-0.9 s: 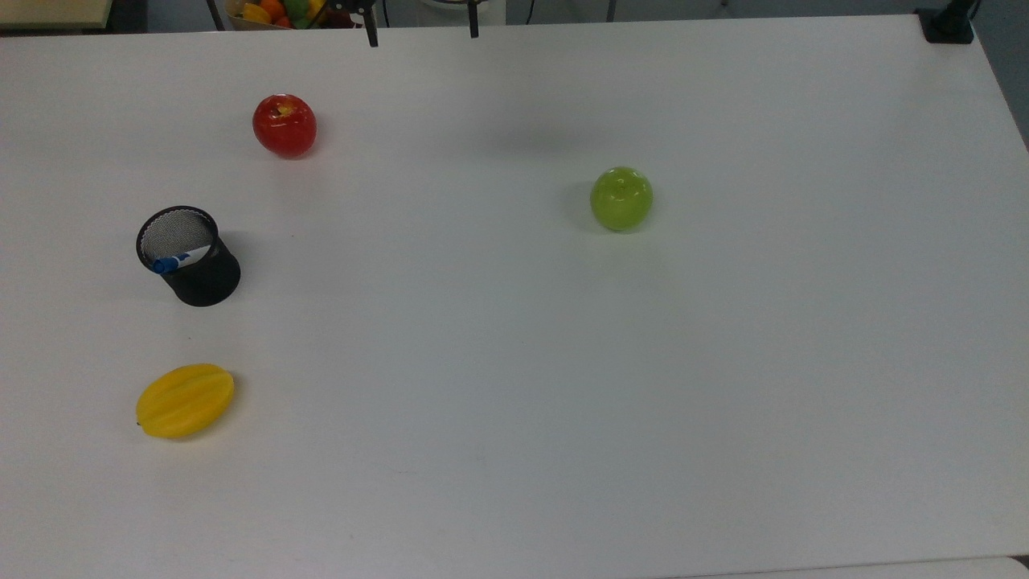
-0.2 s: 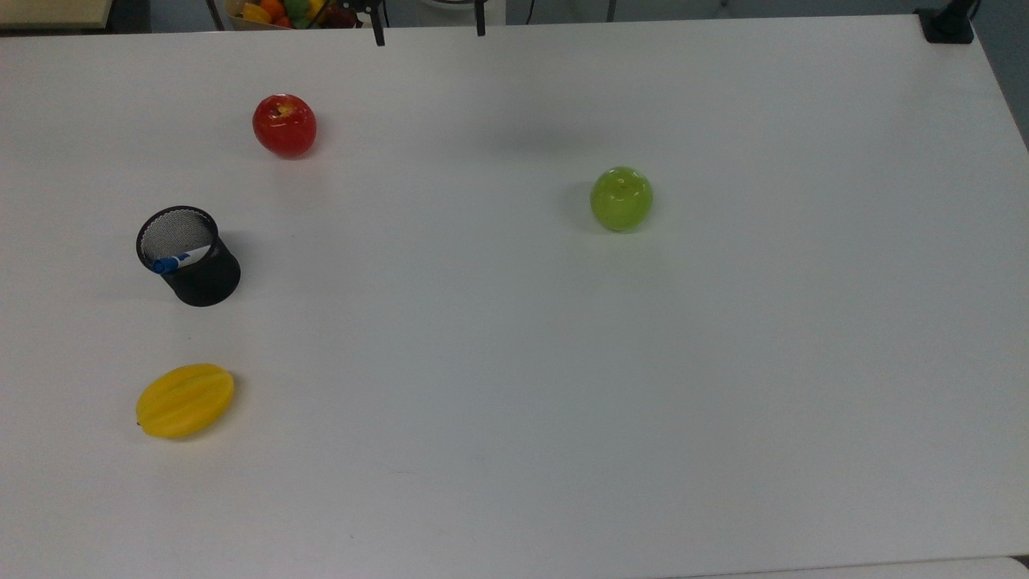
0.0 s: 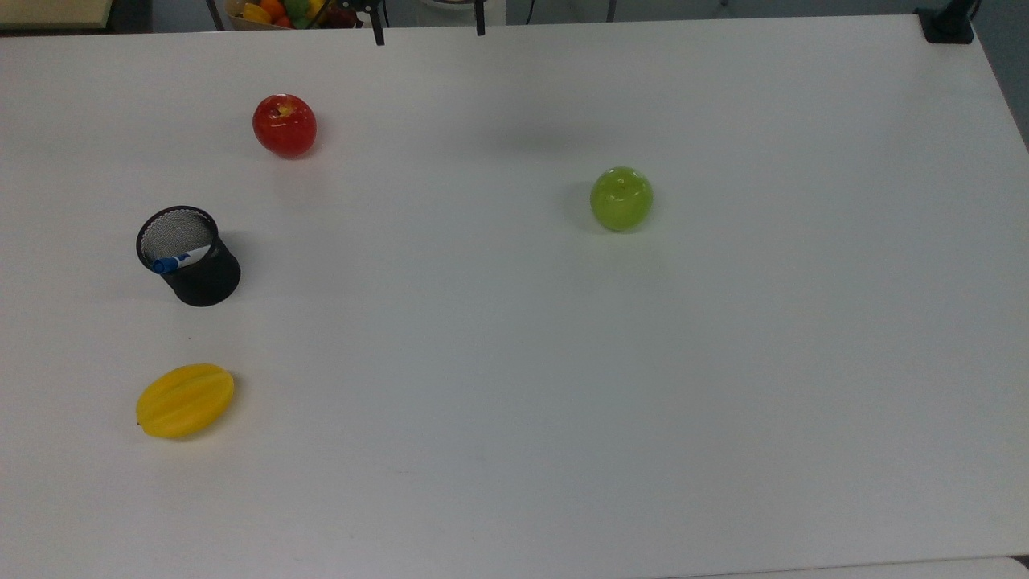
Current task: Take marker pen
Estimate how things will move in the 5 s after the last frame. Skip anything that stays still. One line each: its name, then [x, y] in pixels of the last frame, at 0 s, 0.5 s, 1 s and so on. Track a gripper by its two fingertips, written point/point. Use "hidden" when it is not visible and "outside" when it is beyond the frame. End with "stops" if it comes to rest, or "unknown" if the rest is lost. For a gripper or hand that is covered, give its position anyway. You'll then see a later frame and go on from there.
blue and white marker pen: [186, 257] [186, 257] [186, 257] [186, 257] [186, 257] [186, 257] [186, 257] [186, 257] [186, 257] [181, 259] [139, 236]
gripper: [385, 43]/[477, 35] [366, 40]/[458, 34] [323, 39]/[418, 38] [195, 55]/[294, 68] [132, 118]/[217, 138] [126, 194]/[190, 211] [142, 245]/[193, 259] [141, 265]/[188, 279] [134, 266]/[179, 280] [151, 276]/[165, 280] [110, 252]/[125, 257]

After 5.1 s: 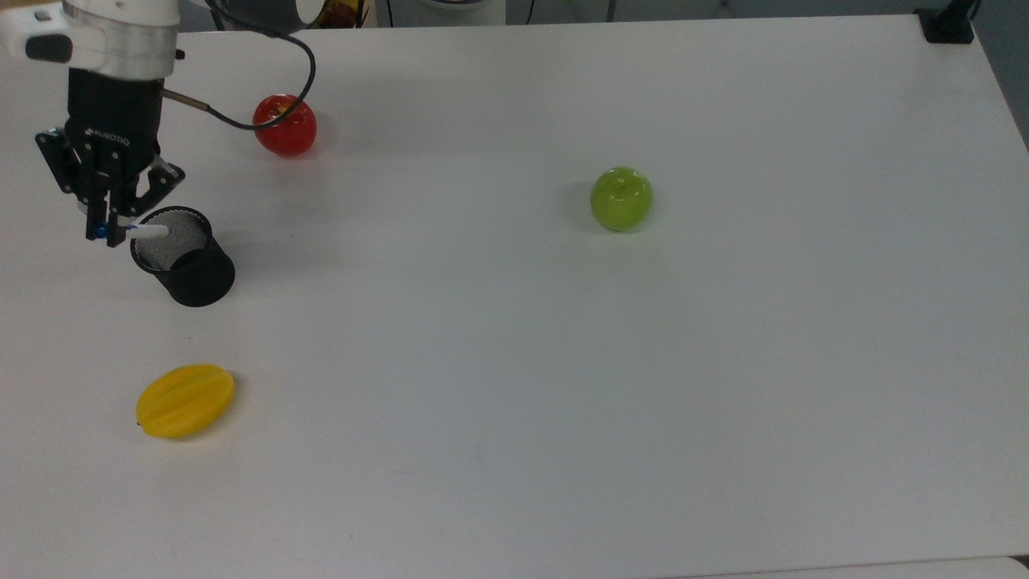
blue and white marker pen: [130, 232] [121, 179] [315, 204] [461, 170] [538, 163] [554, 188] [555, 231] [561, 272] stops
gripper: [96, 240]/[111, 246] [65, 174]/[81, 179] [273, 214]/[290, 216] [463, 207]/[478, 207] [544, 208]/[558, 207] [556, 240]/[570, 239] [555, 284]/[568, 283] [553, 309]/[583, 306] [527, 310]/[600, 302] [500, 238]/[580, 232] [427, 52]/[516, 56]

